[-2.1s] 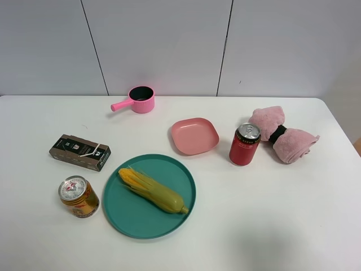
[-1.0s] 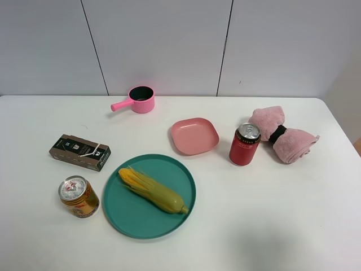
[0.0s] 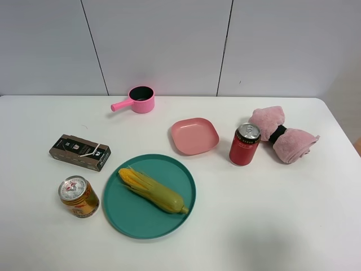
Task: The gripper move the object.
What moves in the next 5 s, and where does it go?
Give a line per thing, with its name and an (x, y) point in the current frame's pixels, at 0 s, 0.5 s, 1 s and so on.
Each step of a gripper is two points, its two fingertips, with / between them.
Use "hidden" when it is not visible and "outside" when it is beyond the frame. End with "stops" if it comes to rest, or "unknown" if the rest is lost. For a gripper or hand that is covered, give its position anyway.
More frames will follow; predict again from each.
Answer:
black robot gripper: outside outside (0, 104)/(29, 82) (13, 109)/(40, 86) (31, 115)/(55, 92) (48, 121)/(70, 97) (59, 131)/(79, 107) (54, 135)/(75, 113) (49, 142)/(76, 117) (51, 151)/(81, 122) (59, 159)/(88, 130)

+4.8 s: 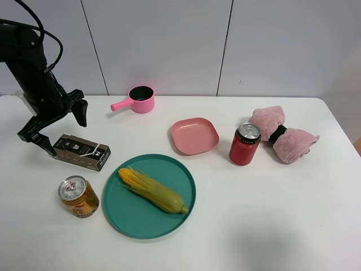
brown and black cardboard box: (80, 152) (80, 152) (80, 144) (79, 135) (77, 127) (63, 126) (58, 119) (88, 116) (86, 99) (100, 134) (153, 145)
black robot gripper: (55, 155)/(85, 126) (65, 163)/(91, 135) (66, 153)/(89, 128) (67, 143)/(87, 122) (66, 133)/(85, 116) (45, 128)/(80, 115) (35, 120)/(76, 106) (73, 113)/(106, 118) (72, 99)/(104, 102) (88, 124)/(115, 140) (141, 138)/(162, 156)

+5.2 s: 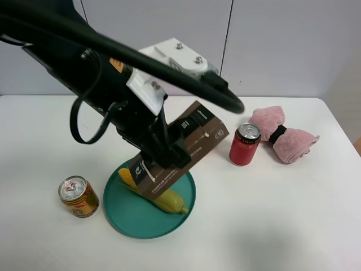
brown and black cardboard box: (179, 150) (220, 172) (248, 168) (244, 172) (231, 182) (234, 184) (237, 186) (239, 187) stops
black robot gripper: (166, 144)/(185, 164) (210, 164)/(222, 190) (242, 161)/(252, 187) (239, 166)/(248, 191) (229, 174)/(236, 196) (231, 176)/(238, 197) (234, 177)/(240, 197) (236, 178)/(242, 198) (236, 174)/(245, 198) (209, 139)/(221, 160) (164, 84)/(177, 95)

